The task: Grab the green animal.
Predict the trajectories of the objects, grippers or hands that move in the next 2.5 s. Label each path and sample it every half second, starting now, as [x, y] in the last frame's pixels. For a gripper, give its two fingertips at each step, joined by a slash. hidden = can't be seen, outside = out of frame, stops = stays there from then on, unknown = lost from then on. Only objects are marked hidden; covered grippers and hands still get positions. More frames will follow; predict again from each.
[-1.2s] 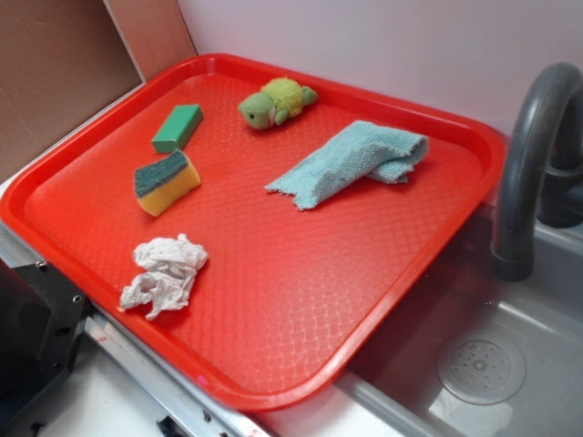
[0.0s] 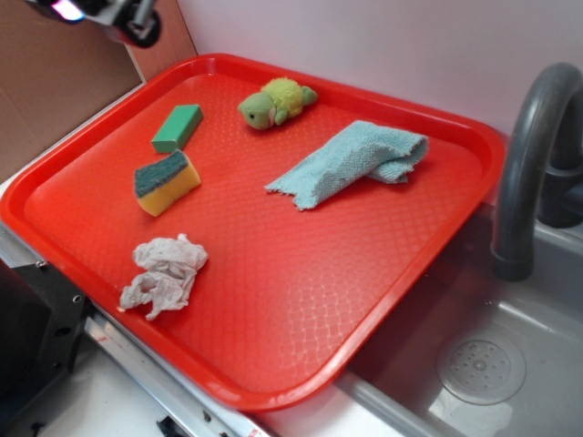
green plush turtle: [276, 103] [276, 103] [276, 103] [281, 102] [242, 76] [165, 24]
robot's right gripper: [74, 14]/[131, 30] [189, 48]/[242, 61] [249, 87]/[296, 105] [265, 104]/[302, 117] [245, 108]/[277, 114] [169, 40]/[206, 41]

